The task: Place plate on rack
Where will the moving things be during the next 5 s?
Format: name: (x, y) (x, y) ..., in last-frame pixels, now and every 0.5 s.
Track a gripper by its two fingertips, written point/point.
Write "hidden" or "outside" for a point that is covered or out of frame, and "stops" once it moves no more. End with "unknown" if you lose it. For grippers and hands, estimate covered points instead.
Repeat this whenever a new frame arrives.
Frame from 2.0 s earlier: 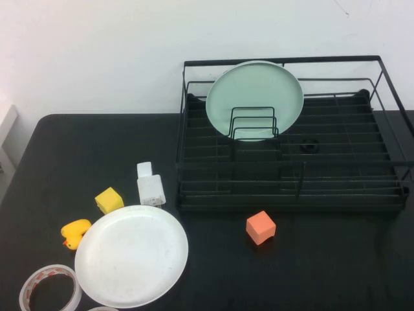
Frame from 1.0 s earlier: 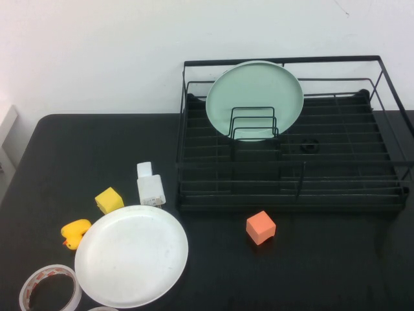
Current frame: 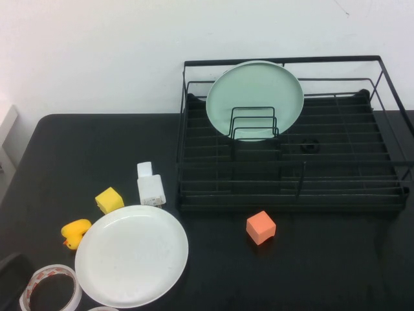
white plate: (131, 257) (131, 257) (131, 257) (131, 257) (129, 257) (129, 257) (130, 256) (137, 254) (156, 248) (157, 251) (158, 253)
robot's left gripper: (23, 261)/(23, 261) (21, 238)/(21, 238) (69, 249)/(102, 247) (72, 259)/(99, 255) (80, 261)/(104, 257) (72, 245)/(98, 242) (69, 261)/(94, 258) (89, 258)/(92, 258) (107, 229)/(107, 229) (101, 244)/(102, 244) (96, 260)/(120, 256)

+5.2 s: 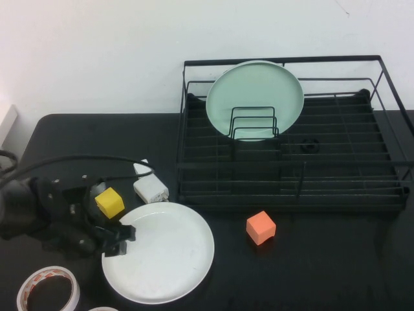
white plate: (158, 253) (168, 255) (177, 257) (196, 224) (246, 201) (303, 228) (318, 220) (325, 172) (306, 86) (283, 49) (262, 75)
robot's left gripper: (105, 254)/(127, 251) (125, 253)/(126, 253) (133, 255)/(133, 255) (125, 190)/(126, 190) (182, 163)/(182, 163) (235, 180)/(235, 181) (240, 176)/(240, 177) (212, 148)/(250, 171) (140, 142)/(142, 142) (102, 220)/(103, 220) (124, 238)/(124, 238)
robot's right gripper: outside outside outside outside outside (373, 206)/(381, 183) (355, 245)/(358, 236) (367, 174)/(371, 165) (339, 47)/(342, 39) (310, 37)/(311, 29) (283, 71)/(285, 64)

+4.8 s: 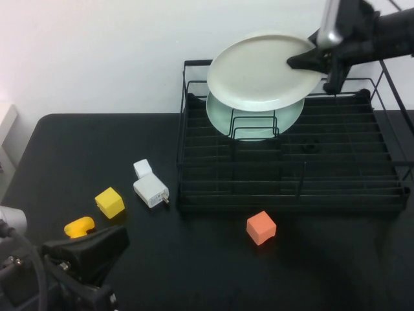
white plate: (265, 72) (257, 79) (264, 88) (248, 111) stops
robot's left gripper: (123, 234)/(123, 234) (125, 238)/(125, 238) (131, 241)/(131, 241) (145, 251)/(145, 251) (105, 236)/(105, 236) (9, 245)/(9, 245) outside stops
robot's right gripper: (288, 63)/(290, 56) (281, 72)/(283, 65) (287, 80)/(290, 72) (284, 70)/(294, 55) outside outside outside outside outside outside outside

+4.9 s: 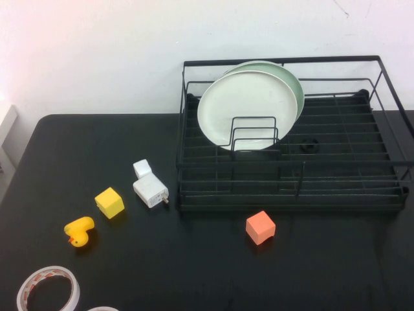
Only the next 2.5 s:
robot's left gripper: outside outside outside outside (10, 310)/(10, 310) outside

